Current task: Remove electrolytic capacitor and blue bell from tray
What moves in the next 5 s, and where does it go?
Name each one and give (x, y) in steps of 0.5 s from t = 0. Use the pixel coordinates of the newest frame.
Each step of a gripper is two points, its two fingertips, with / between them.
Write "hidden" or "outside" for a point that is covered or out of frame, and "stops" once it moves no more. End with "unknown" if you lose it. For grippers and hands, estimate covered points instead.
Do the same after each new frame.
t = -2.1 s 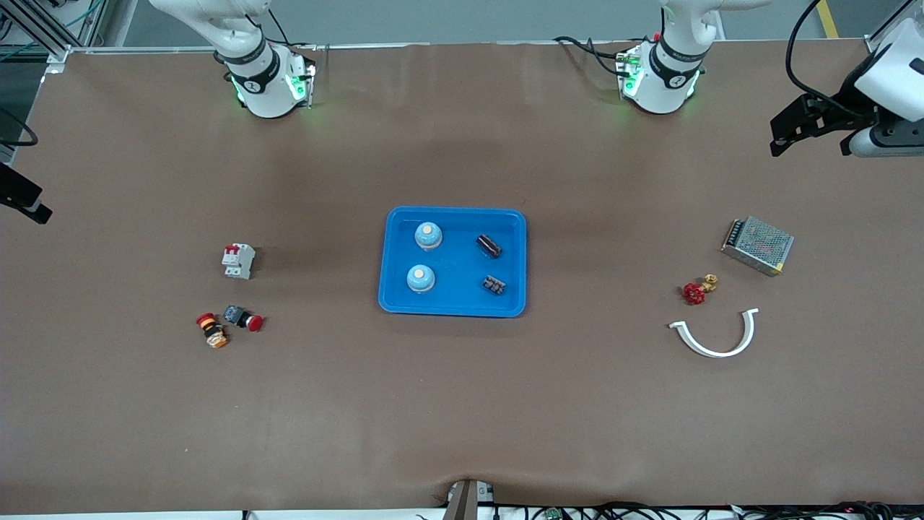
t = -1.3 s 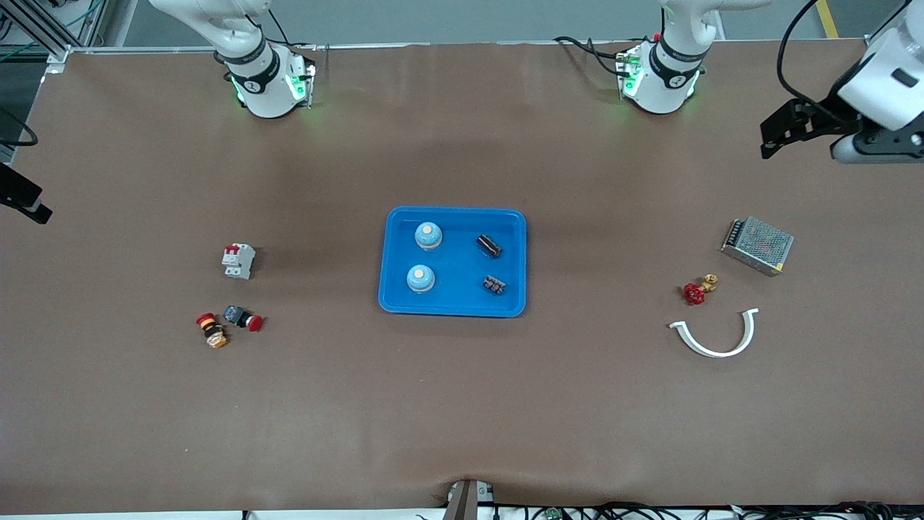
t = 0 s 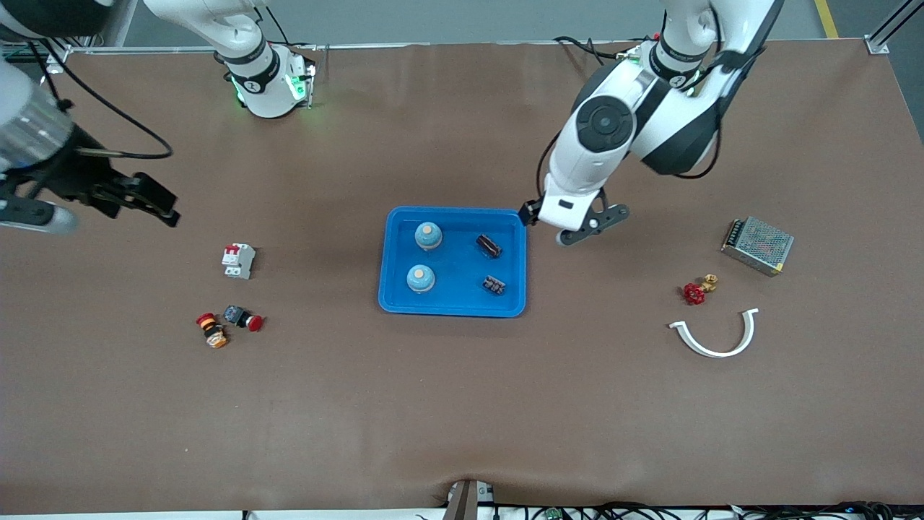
robot's left gripper: (534, 220)/(573, 202) (496, 239)/(525, 217) (481, 253)/(502, 232) (480, 251)/(496, 234) (484, 250)/(493, 241) (517, 253)/(528, 245) (589, 254)/(602, 246) (630, 250)/(644, 244) (654, 246)/(667, 240) (668, 251)/(681, 246) (666, 252)/(678, 246)
robot's right gripper: (119, 214)/(174, 222) (231, 241)/(283, 248) (304, 267)/(353, 270) (339, 283)/(384, 286) (364, 279)/(406, 281) (385, 279)/(426, 281) (399, 271)/(438, 272) (402, 278)/(439, 279) stops

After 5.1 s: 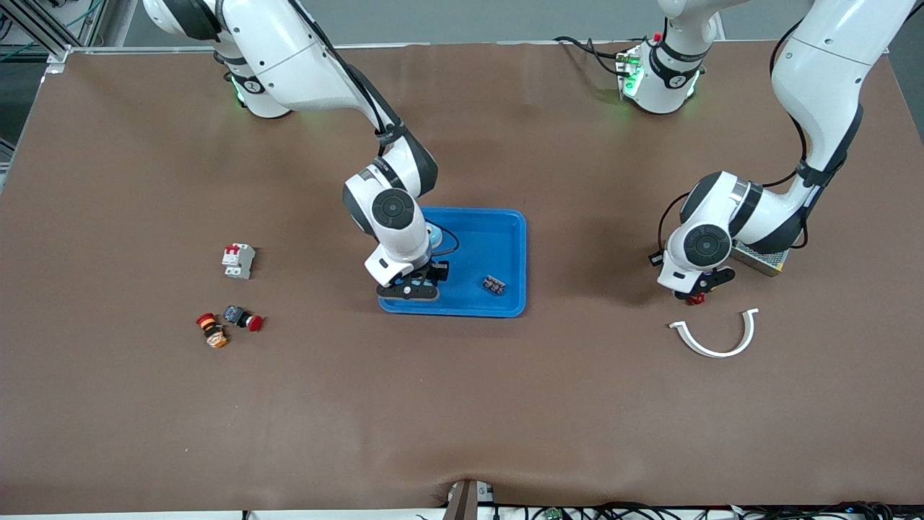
light blue bell: hidden hidden hidden (269, 274) (234, 267) (195, 259) (170, 254) (177, 257) (184, 260) (192, 262) (196, 263)
robot's left gripper: (667, 252)/(680, 247) (670, 255)/(687, 248) (656, 269)/(690, 251) (582, 268)/(611, 243) (507, 273)/(528, 241) (484, 290)/(496, 263) (486, 292)/(496, 269) (487, 287)/(493, 275) (523, 283)/(531, 272) (600, 277)/(610, 265) (665, 285)/(678, 276)
robot's right gripper: (410, 281)/(435, 282) (410, 283)/(435, 284) (349, 279)/(379, 277) (261, 275)/(293, 270) (189, 263)/(219, 253) (144, 260)/(172, 249) (150, 258)/(176, 246) (157, 263)/(183, 251) (171, 267)/(196, 256) (180, 271)/(204, 260) (184, 272)/(208, 261)

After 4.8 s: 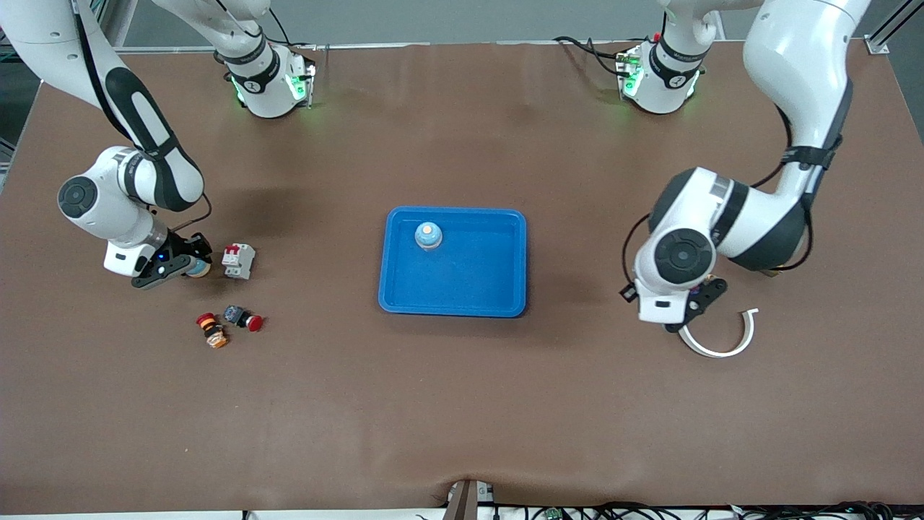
robot's left gripper: (639, 282)/(651, 272) (684, 288)/(697, 279) (712, 303)/(726, 297) (710, 311)/(723, 306) (714, 315)/(727, 311) (711, 319)/(732, 313) (714, 329)/(754, 318) (725, 326)/(769, 314) (752, 311)/(801, 297) (758, 285)/(815, 271) (767, 249)/(828, 239)
robot's right gripper: (183, 272)/(206, 261) (180, 273)/(210, 259) (154, 266)/(190, 247) (146, 243)/(191, 229) (272, 218)/(319, 216) (374, 214)/(415, 216) (403, 224)/(441, 226) (406, 235)/(443, 237) (410, 240)/(445, 241) (417, 240)/(442, 240) (417, 241)/(442, 242)

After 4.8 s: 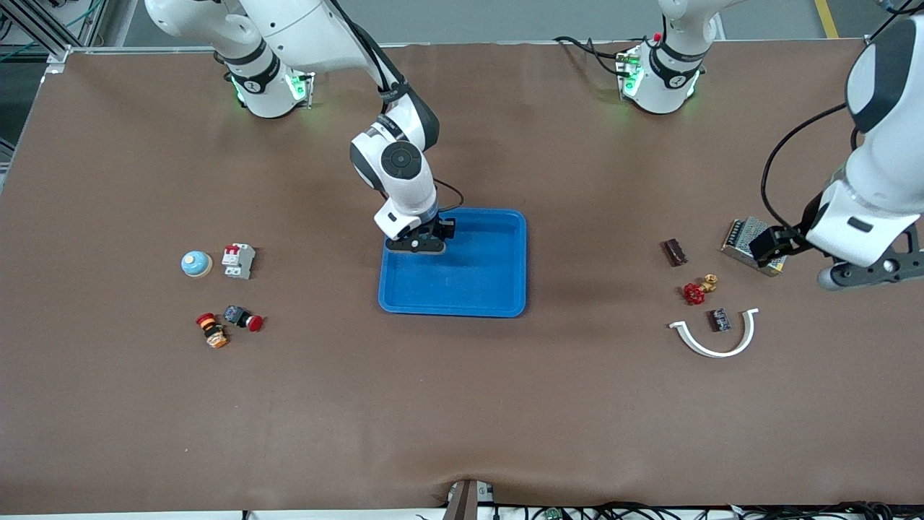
light blue bell: hidden hidden (300, 250) (260, 260) (267, 270) (272, 274) stops
robot's left gripper: (762, 261)/(822, 251) (759, 218)/(822, 212) (771, 194)/(834, 191) (771, 186)/(833, 183) (764, 182)/(827, 180) stops
robot's right gripper: (417, 240)/(442, 241) (386, 240)/(413, 238) (284, 250)/(314, 242) (246, 265)/(272, 255) (252, 275)/(278, 266) (257, 283)/(283, 274) (261, 286)/(286, 277) (262, 287)/(287, 278) (253, 283)/(289, 271) (226, 252)/(266, 237) (135, 230)/(188, 218)

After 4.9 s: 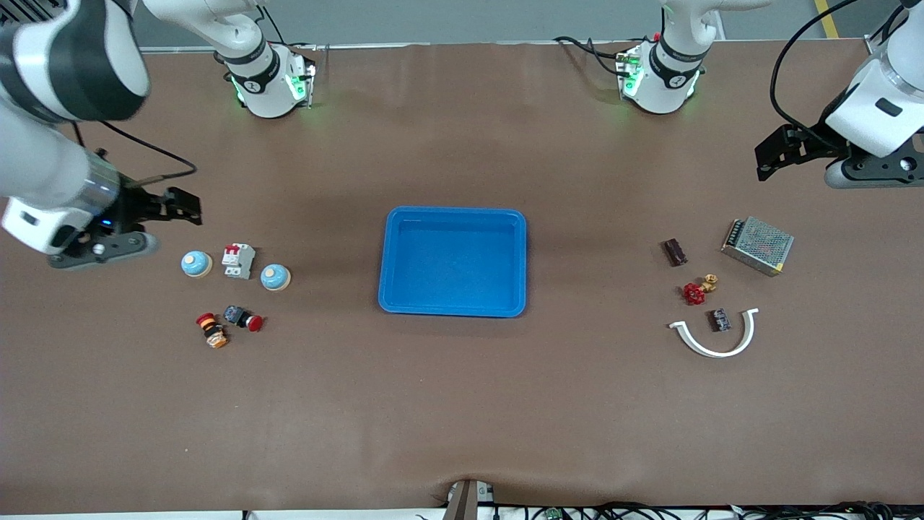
robot's right gripper: (149, 233)/(200, 220) (96, 226)/(150, 219) (35, 224)/(93, 219) (40, 219)/(98, 224) (43, 220)/(100, 224) (41, 220)/(99, 223) (40, 220)/(98, 223) (34, 219)/(92, 222) (37, 219)/(95, 222) (36, 220)/(94, 223) (24, 220)/(84, 223)

